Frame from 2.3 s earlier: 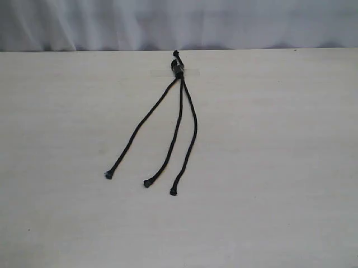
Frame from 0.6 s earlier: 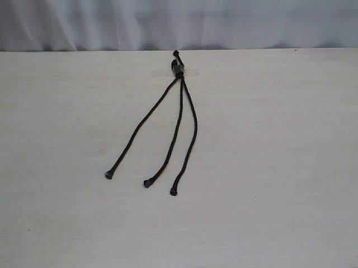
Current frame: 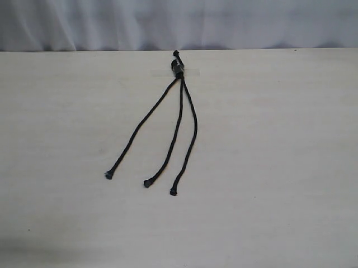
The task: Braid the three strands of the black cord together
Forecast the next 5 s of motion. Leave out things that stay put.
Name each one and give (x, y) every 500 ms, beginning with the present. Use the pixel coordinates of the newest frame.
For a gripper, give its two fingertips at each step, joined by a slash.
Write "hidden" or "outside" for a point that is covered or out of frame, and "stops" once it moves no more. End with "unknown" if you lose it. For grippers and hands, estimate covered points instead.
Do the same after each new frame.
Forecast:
black three-strand cord: (166, 126) (166, 126) (166, 126) (166, 126) (165, 124) (162, 121) (157, 118) stops
robot's left gripper: outside (70, 105)/(70, 105) (160, 144)/(161, 144) (153, 159)/(167, 167) (148, 168)/(161, 175) (121, 132)/(122, 132) (89, 135)/(92, 136) (77, 115)/(99, 121) (33, 77)/(33, 77) outside outside
robot's right gripper: outside (334, 123)/(336, 123) (326, 131)/(329, 131) (326, 131)/(329, 132) (326, 131)/(329, 132) (326, 131)/(329, 132) (326, 131)/(329, 132) (303, 125)/(306, 126) (167, 134)/(169, 133) (117, 150)/(139, 140) (115, 156)/(134, 146)

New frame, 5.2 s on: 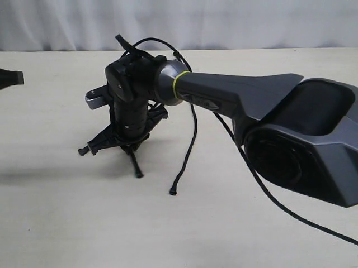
black three-strand cord: (158, 121) (163, 115) (169, 114) (176, 117) (182, 120) (182, 120) (182, 120) (176, 112) (182, 117) (189, 122) (187, 127)
robot's left gripper: outside outside outside (47, 78)/(47, 78) (126, 115)/(141, 122) (175, 140)/(192, 152) (183, 150)/(188, 154) (141, 116)/(142, 116) (121, 115)/(122, 115) (182, 159)/(183, 159) (170, 145)/(171, 146)
robot's right gripper: (125, 153)/(132, 149) (157, 112)/(159, 111) (226, 107)/(228, 106) (247, 134)/(249, 133) (241, 126)/(260, 120) (299, 80)/(302, 80) (298, 79)/(300, 79) stops

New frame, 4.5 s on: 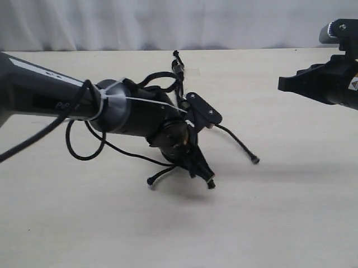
black three-strand cord: (189, 123) (187, 127) (187, 128) (187, 128) (187, 128) (188, 128) (189, 124) (188, 125) (184, 131) (186, 128) (187, 130)
robot's left gripper: (187, 160)/(187, 160) (169, 144)/(170, 145) (157, 141)/(166, 149) (166, 117)/(172, 123) (98, 67)/(98, 67) (92, 62)/(92, 62) stops
robot's right gripper: (297, 77)/(300, 77) (297, 77)/(300, 77) (297, 77)/(300, 77) (299, 93)/(302, 93) (200, 139)/(218, 133) (186, 171)/(193, 167) (212, 127)/(213, 125) (221, 137)/(222, 135) (190, 168)/(191, 166) (212, 143)/(213, 141) (218, 159)/(232, 144)

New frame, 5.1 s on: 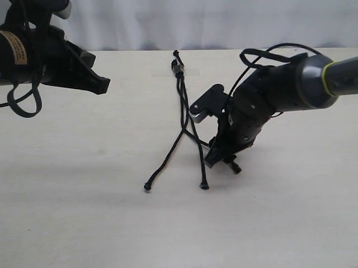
robot's left gripper: (92, 62)/(92, 62) (91, 62)/(92, 62) (91, 62)/(91, 62) (91, 62)/(91, 62) (91, 62)/(91, 62) (91, 62)/(91, 62) (91, 62)/(92, 62) (86, 59)/(86, 59) outside outside outside
robot's right gripper: (218, 158)/(235, 140) (247, 80)/(256, 74) (323, 80)/(326, 78) (325, 164)/(328, 163) (347, 158)/(349, 157) outside outside stops

